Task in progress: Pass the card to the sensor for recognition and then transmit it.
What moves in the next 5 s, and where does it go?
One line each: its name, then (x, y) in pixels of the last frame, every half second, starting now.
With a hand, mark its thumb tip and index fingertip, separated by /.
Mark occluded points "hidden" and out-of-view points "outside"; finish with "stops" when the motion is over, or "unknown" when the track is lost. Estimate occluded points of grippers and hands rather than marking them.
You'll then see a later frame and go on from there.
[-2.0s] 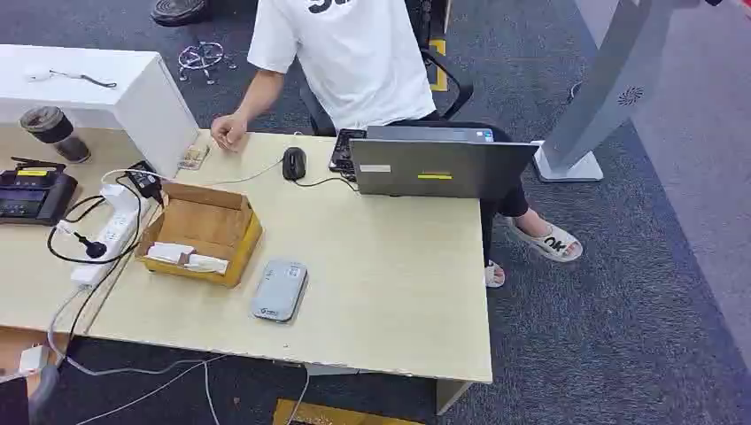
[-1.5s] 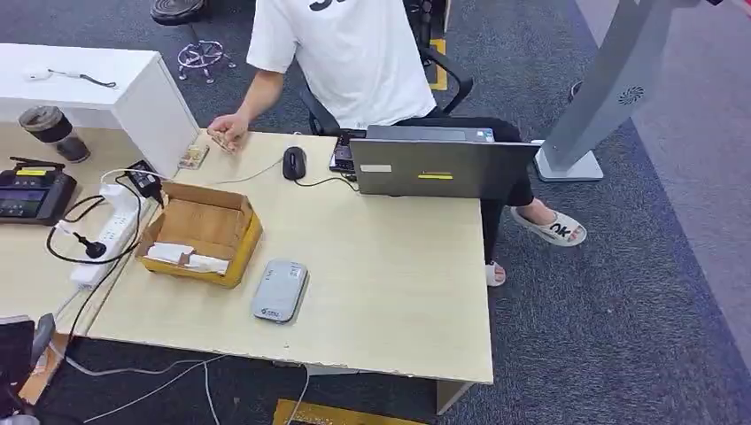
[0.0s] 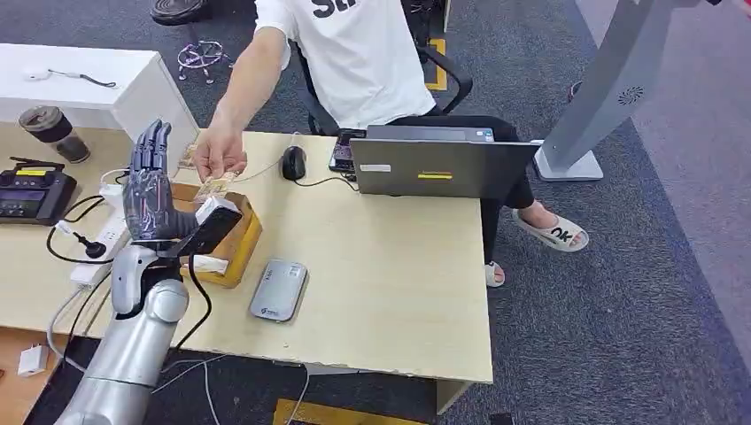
gold card: (215, 187) (214, 179) (235, 195) (273, 239) (276, 260) (271, 267) (253, 249) (233, 226) (207, 188) (179, 146) (151, 104)
robot hand: (211, 198)/(168, 123) (209, 186)/(197, 153) (232, 200)/(226, 181) (270, 243)/(266, 224) (274, 266)/(273, 246) (269, 273)/(269, 252) (251, 256)/(250, 236) (230, 234)/(228, 216) (204, 198)/(201, 179) (178, 158)/(172, 136) (152, 118)/(143, 94)
human hand on the left: (217, 176)/(204, 180) (214, 172)/(201, 175) (217, 179)/(196, 186) (217, 183)/(195, 193) (217, 183)/(195, 193) (209, 163)/(189, 169) (211, 166)/(191, 170) (217, 175)/(194, 179) (203, 153)/(181, 160) (183, 124)/(164, 134) (164, 94)/(147, 108)

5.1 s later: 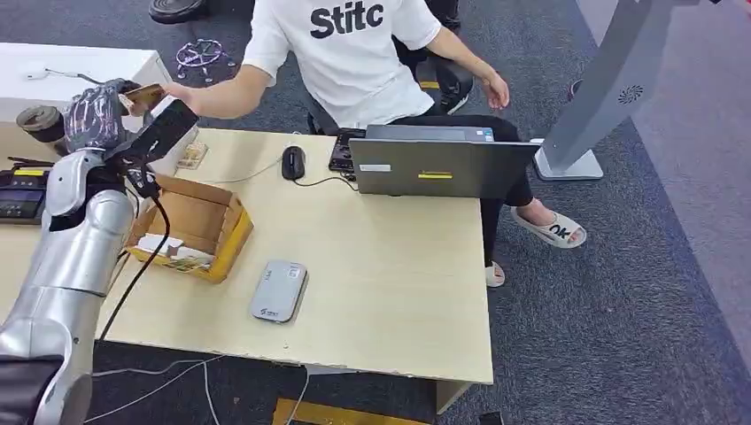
gold card: (146, 95) (184, 127) (223, 159) (253, 184) stops
yellow cardboard box: (190, 228) (195, 228) (200, 228) (204, 228) (205, 228) (205, 229) (205, 229) (205, 229) (205, 229) (203, 234) (201, 239)
robot hand: (147, 110)/(137, 86) (137, 141)/(125, 97) (127, 171)/(112, 108) (123, 203)/(108, 126) (145, 243)/(139, 168) (166, 283)/(169, 211) (183, 308)/(190, 237) (192, 309)/(195, 240) (201, 310)/(199, 243) (199, 302)/(196, 237) (198, 294)/(192, 231)
human hand on the left: (160, 88)/(143, 103) (181, 121)/(164, 135) (203, 154)/(184, 166) (221, 181)/(201, 191) outside outside outside outside (298, 77)/(300, 85) (269, 124)/(262, 131) (240, 170)/(223, 178)
human hand on the right: (492, 102)/(501, 108) (488, 110)/(503, 113) (485, 117)/(505, 119) stops

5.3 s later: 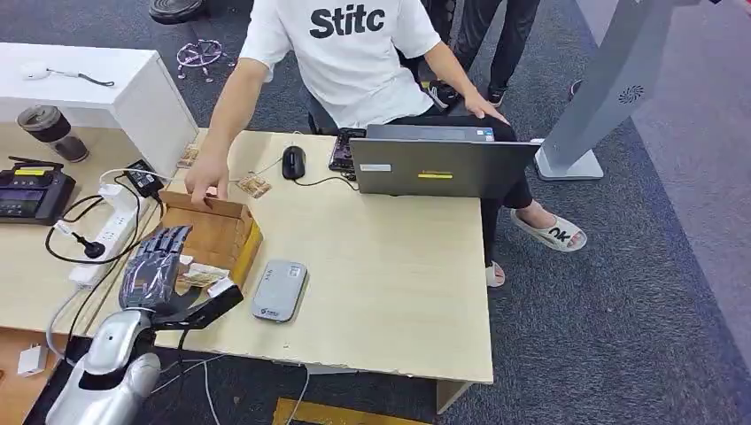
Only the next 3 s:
gold card: (203, 276) (206, 273) (204, 270) (175, 236) (127, 182) (87, 138) (78, 133)
robot hand: (197, 289)/(190, 228) (196, 281)/(193, 249) (196, 277)/(193, 257) (168, 243)/(164, 225) (122, 188)/(116, 171) (83, 144)/(75, 127) (74, 141)/(65, 124)
human hand on the left: (223, 197)/(199, 205) (223, 197)/(199, 205) (223, 197)/(199, 205) (193, 180)/(175, 191) (142, 152)/(135, 167) (100, 129)/(100, 148) (92, 126)/(83, 146)

